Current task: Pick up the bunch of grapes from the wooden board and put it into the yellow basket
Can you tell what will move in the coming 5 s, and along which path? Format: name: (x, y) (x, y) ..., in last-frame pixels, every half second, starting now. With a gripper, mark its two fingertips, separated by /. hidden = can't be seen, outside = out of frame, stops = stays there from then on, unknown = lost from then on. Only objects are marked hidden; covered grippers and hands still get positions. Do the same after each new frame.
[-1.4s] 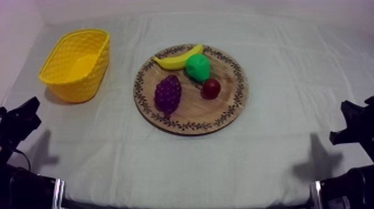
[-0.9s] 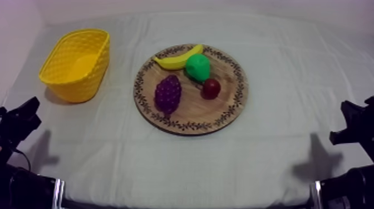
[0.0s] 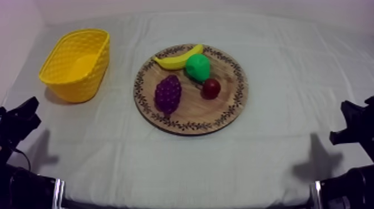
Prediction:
robot's left gripper: (36, 105)/(36, 105) (32, 98)/(32, 98) (19, 45)/(19, 45) outside outside (144, 4)/(144, 4) (151, 49)/(151, 49) (141, 69)/(141, 69) (134, 71)/(134, 71) (122, 73)/(150, 74) (120, 73)/(162, 77)

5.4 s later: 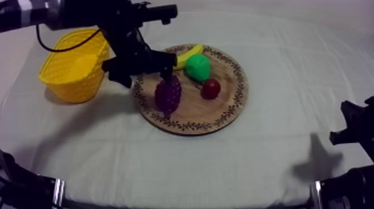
purple bunch of grapes: (168, 95) (168, 95) (168, 95) (168, 95) (166, 94) (151, 87) (128, 80) (71, 76) (54, 61) (63, 39) (73, 49)
robot's left gripper: (127, 82)/(166, 88) (138, 87)/(175, 95) (145, 89)/(177, 96) (149, 91)/(179, 99) (150, 93)/(175, 99) (147, 88)/(173, 94) (111, 79)/(139, 83) (49, 87)/(74, 85) (29, 61)/(53, 55) (50, 42)/(72, 39) (59, 51)/(81, 49)

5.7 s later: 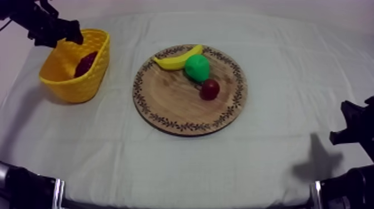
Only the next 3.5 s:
robot's left gripper: (54, 48)/(82, 47) (48, 52)/(58, 52) (38, 75)/(39, 75) (28, 87)/(29, 87) (28, 102)/(28, 102) (32, 106)/(32, 106) stops

